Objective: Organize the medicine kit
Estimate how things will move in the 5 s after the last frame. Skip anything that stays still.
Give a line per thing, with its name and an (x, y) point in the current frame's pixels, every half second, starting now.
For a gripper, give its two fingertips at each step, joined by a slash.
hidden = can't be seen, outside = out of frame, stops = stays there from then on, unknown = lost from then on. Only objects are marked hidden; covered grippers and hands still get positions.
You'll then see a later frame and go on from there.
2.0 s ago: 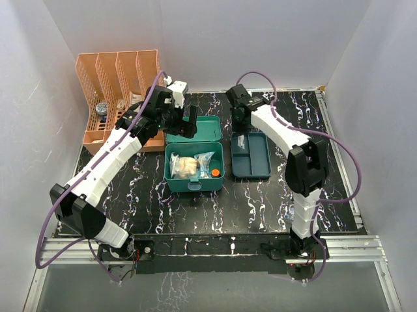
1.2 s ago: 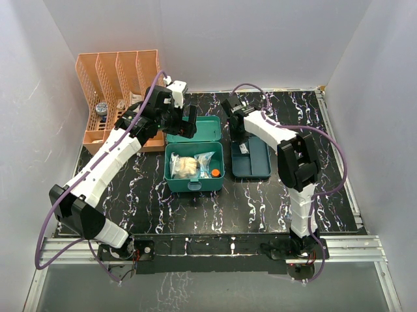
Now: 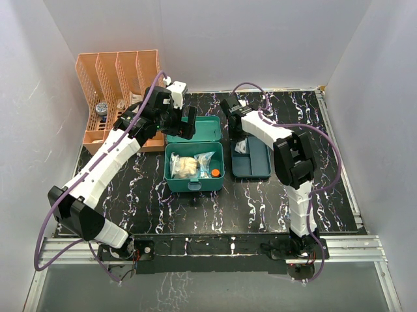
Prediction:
robot's right gripper: (238, 141)/(239, 140) (238, 142)/(239, 142) (237, 147)/(242, 147) (246, 137)/(265, 140) (269, 172)/(286, 182) (280, 192)/(294, 206) (284, 202)/(295, 212) (284, 202)/(293, 211) (286, 200)/(291, 209) (281, 196)/(287, 208) (283, 199)/(290, 211)

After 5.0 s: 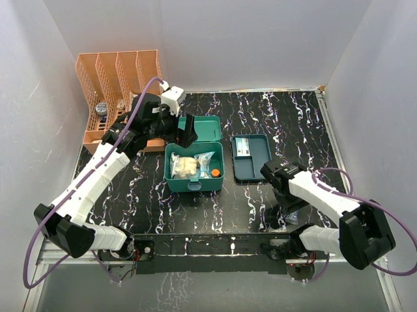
robot's left gripper: (176, 127)/(197, 136) (174, 126)/(196, 136) (174, 127)/(195, 136) (172, 127)/(194, 137) (171, 125)/(193, 135) (170, 125)/(193, 135) (182, 134)/(200, 146) (214, 156)/(225, 171) (253, 182)/(259, 200) (275, 187)/(282, 205) (286, 198)/(291, 217)
robot's right gripper: (283, 199)/(290, 211) (279, 195)/(291, 203) (283, 202)/(295, 208) (281, 205)/(292, 210) (283, 208)/(286, 209) (284, 203)/(286, 203) (279, 172)/(293, 183) (309, 130)/(324, 152) (326, 125)/(341, 147) (330, 128)/(347, 149) (333, 130)/(352, 151)

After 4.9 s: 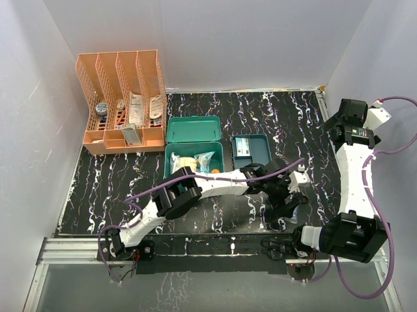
small clear plastic bag: (292, 213) (291, 213) (285, 211) (271, 189) (254, 170) (245, 169) stops
robot's left gripper: (286, 198)/(292, 217) (294, 200)/(299, 215) (292, 207)/(292, 208) (279, 182)/(280, 183) (248, 156)/(248, 157) (246, 161)/(248, 162) (239, 160)/(250, 169) (244, 150)/(258, 163) (243, 135)/(259, 150) (239, 135)/(254, 149) (239, 140)/(254, 153)
robot's right gripper: (333, 130)/(352, 151) (335, 133)/(354, 154) (334, 135)/(354, 156) (335, 133)/(354, 155) (332, 136)/(352, 157) (329, 139)/(349, 160) (316, 147)/(340, 162) (307, 154)/(332, 164) (295, 165)/(315, 170) (293, 171)/(307, 173) (294, 178)/(300, 179)

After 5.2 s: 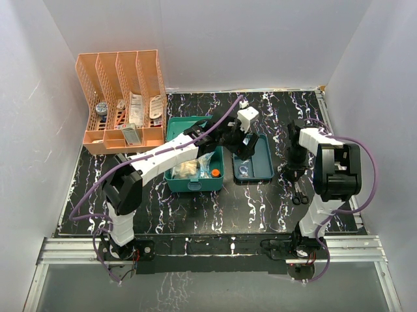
black-handled scissors: (298, 190) (296, 174) (291, 158) (290, 154) (290, 153) (290, 153) (290, 153) (290, 153) (290, 153) (290, 155) (289, 157)
robot's right gripper: (295, 178)/(297, 178) (294, 167)/(296, 168) (288, 146)/(291, 146) (282, 138)/(296, 141) (284, 153)/(297, 155) (285, 158)/(296, 159) (285, 159)/(295, 159) (285, 154)/(296, 155) (283, 155)/(294, 155) (285, 159)/(295, 159) (287, 160)/(293, 160)

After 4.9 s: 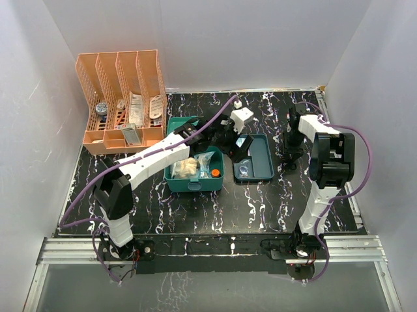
black-handled scissors: (289, 157) (290, 158) (283, 149) (269, 145) (261, 155) stops
robot's left gripper: (232, 141)/(248, 156) (231, 140)/(247, 156) (231, 140)/(247, 156) (228, 138)/(244, 154) (226, 138)/(243, 154) (225, 140)/(242, 156) (223, 140)/(240, 156) (205, 141)/(223, 157) (203, 142)/(221, 159) (200, 141)/(218, 157) (194, 140)/(213, 155)
robot's right gripper: (287, 160)/(293, 160) (288, 160)/(294, 160) (288, 150)/(294, 150) (261, 148)/(267, 147) (257, 160)/(262, 159) (258, 162)/(261, 162) (249, 150)/(256, 149) (247, 155)/(254, 154) (250, 166)/(256, 165) (252, 166)/(259, 166) (252, 160)/(259, 160)

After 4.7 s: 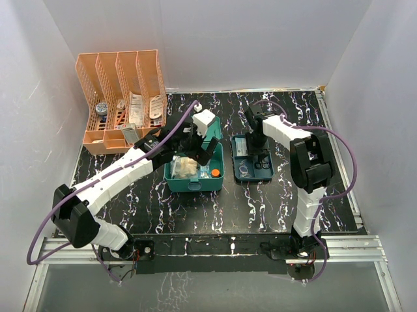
robot's left gripper: (194, 140)/(213, 155) (194, 140)/(213, 155) (194, 141)/(212, 156) (201, 149)/(204, 151) (195, 144)/(212, 157) stops
robot's right gripper: (252, 161)/(259, 160) (252, 161)/(259, 160) (252, 161)/(259, 160) (252, 156)/(259, 156) (253, 155)/(259, 154) (253, 154)/(260, 153) (254, 149)/(261, 149) (265, 141)/(273, 141) (272, 168)/(280, 167) stops

